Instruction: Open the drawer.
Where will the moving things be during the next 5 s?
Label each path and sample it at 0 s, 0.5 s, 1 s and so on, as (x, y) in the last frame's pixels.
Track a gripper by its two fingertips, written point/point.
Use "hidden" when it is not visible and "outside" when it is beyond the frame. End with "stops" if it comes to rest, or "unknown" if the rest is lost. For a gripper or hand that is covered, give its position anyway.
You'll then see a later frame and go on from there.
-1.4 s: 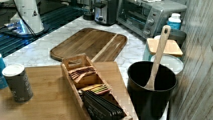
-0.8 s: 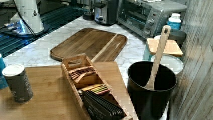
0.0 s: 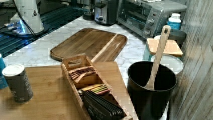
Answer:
robot gripper: outside (87, 15)/(56, 1) (82, 28)/(50, 8) (79, 37)/(47, 17) (76, 47)/(45, 27) (72, 52)/(39, 32) (68, 56)/(34, 37) (64, 60)/(32, 40) (62, 63)/(31, 42) (60, 66)/(31, 45) (59, 68)/(32, 52)

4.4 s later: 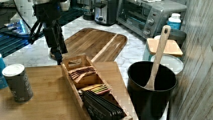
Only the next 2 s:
robot gripper: (60, 65)/(30, 43) (59, 68)/(32, 51) (60, 68)/(34, 53) (61, 63)/(36, 48) (62, 60)/(37, 45)

